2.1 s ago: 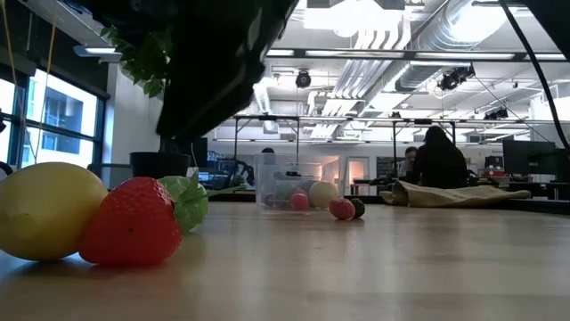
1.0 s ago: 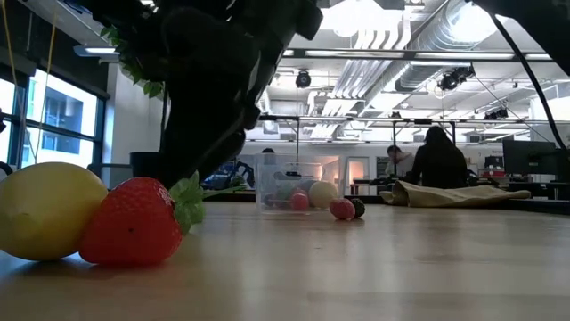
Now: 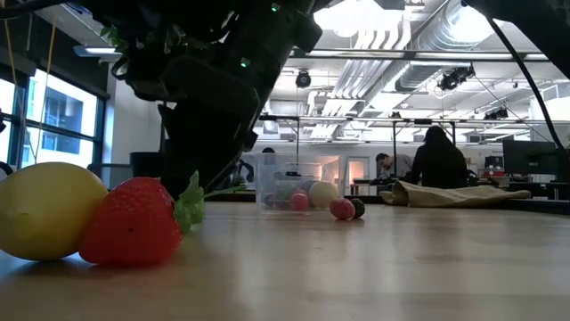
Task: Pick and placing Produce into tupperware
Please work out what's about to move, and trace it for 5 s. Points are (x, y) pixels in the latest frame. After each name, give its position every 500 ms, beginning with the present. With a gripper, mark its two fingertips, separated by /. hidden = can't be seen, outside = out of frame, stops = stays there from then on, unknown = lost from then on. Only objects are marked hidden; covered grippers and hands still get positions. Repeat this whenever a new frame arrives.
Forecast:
green toy cabbage: (175, 205) (176, 203) (176, 203) (204, 134) (239, 46) (292, 112) (297, 167) (297, 175) (291, 182) (277, 185) (281, 191)
robot's right gripper: (163, 225)/(176, 222) (168, 227)/(175, 220) (169, 226)/(175, 220) (159, 173)/(168, 174) (222, 57)/(236, 68) (283, 121)/(296, 125) (284, 174)/(298, 178) (283, 179)/(296, 182) (280, 182)/(295, 184) (280, 159)/(295, 165) (307, 114)/(320, 121)

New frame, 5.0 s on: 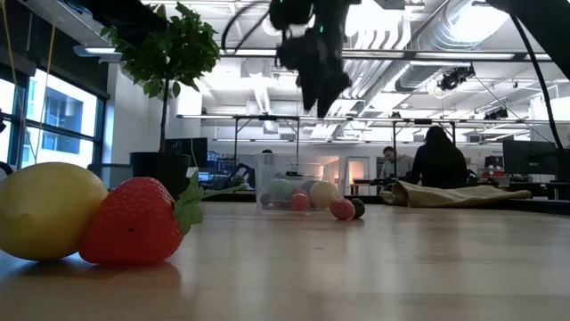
yellow lemon: (49, 211) (49, 211) (49, 211) (49, 211) (49, 211) (49, 211) (49, 211) (49, 211) (49, 211) (36, 210) (23, 205)
large red strawberry: (136, 221) (136, 221) (136, 221) (136, 221) (136, 221) (136, 221) (136, 221) (136, 221) (136, 221) (237, 220) (348, 220)
robot's left gripper: (164, 20)/(164, 20) (164, 19)/(164, 19) (165, 20)/(165, 20) outside outside outside outside (77, 23)/outside (120, 104)/outside (106, 168)/outside (81, 215)/outside
robot's right gripper: (307, 114)/(320, 121) (324, 16)/(328, 25) (351, 7)/(352, 11) (397, 39)/(397, 42) (395, 47)/(395, 49) stops

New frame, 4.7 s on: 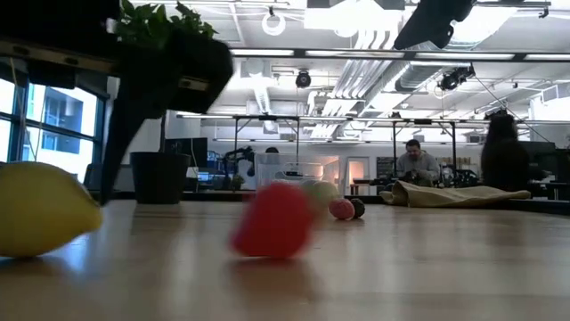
yellow lemon: (31, 210) (37, 203) (119, 199) (189, 197) (234, 197) (243, 197) stops
large red strawberry: (277, 219) (372, 220) stops
robot's left gripper: (98, 186)/outside (75, 217)/outside (100, 138)/outside (195, 105)/(173, 101) (225, 119)/(208, 116) (241, 125)/(225, 125) (240, 160)/(225, 159) (252, 160)/(242, 160) (251, 168)/(238, 167) (255, 189)/(243, 188) (252, 192)/(237, 191)

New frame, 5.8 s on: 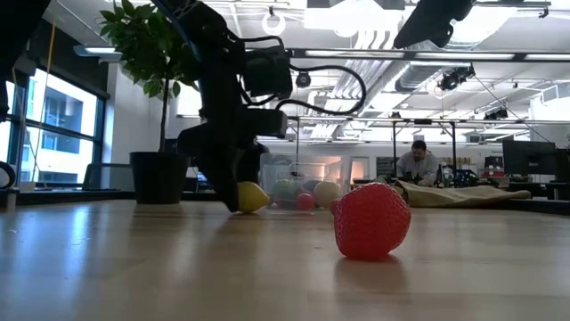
yellow lemon: (247, 197) (240, 197) (241, 197) (243, 184) (250, 118) (288, 70) (294, 134) (300, 166) (288, 182) (285, 194) (287, 194)
robot's left gripper: (253, 198)/(236, 200) (252, 199)/(239, 201) (251, 199)/(240, 201) (248, 196)/(238, 198) (247, 129)/(238, 128) (290, 71)/(288, 70) (299, 133)/(294, 132) (304, 166)/(298, 166) (305, 169)/(298, 169) (305, 153)/(297, 151) (280, 87)/(274, 80)

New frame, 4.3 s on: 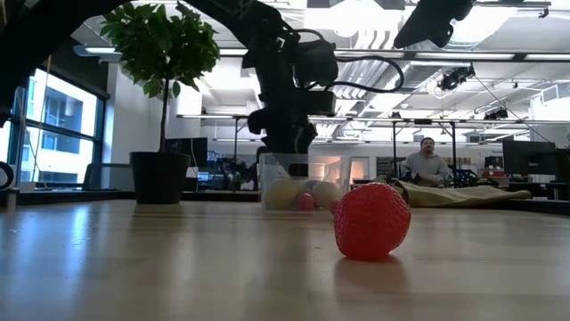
robot's left gripper: (304, 169)/(296, 169) (296, 110)/(290, 105) (256, 57)/(248, 50) (227, 59)/(212, 48) (275, 68)/(253, 41) (376, 63)/(389, 32) (385, 115)/(416, 95) (358, 98)/(393, 69) (356, 114)/(393, 84) (336, 129)/(388, 96) (345, 183)/(406, 177)

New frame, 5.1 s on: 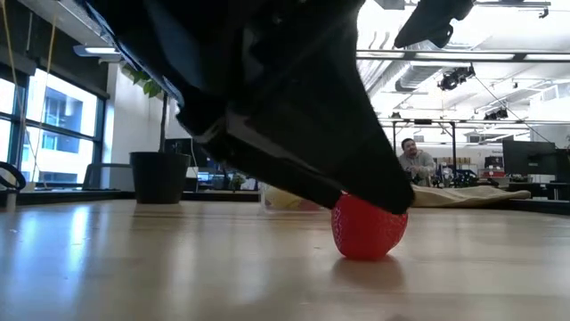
large red strawberry: (370, 220) (369, 220) (369, 220) (369, 220) (368, 219) (378, 179) (359, 45) hidden (285, 68) (291, 103) (297, 138)
robot's left gripper: (347, 185)/(409, 178) (368, 203)/(433, 206) (367, 207)/(428, 211) (374, 208)/(414, 210) (375, 207)/(412, 209) (380, 194)/(417, 193) (355, 18)/(377, 1) outside (290, 68)/(287, 68) (303, 130)/(296, 132) (308, 156)/(301, 160)

